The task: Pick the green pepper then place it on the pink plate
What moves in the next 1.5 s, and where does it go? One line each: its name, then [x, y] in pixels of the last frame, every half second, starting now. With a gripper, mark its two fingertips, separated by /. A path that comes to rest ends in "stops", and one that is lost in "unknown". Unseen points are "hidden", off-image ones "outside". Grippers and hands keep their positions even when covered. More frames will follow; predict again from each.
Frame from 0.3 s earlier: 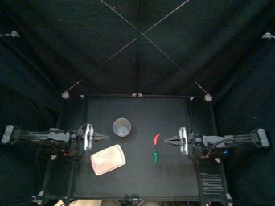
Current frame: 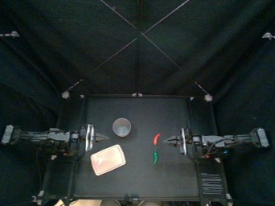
right gripper: [163, 141]/[163, 142] [161, 151]/[161, 153] [157, 152]/[159, 157] [155, 152]/[158, 160]

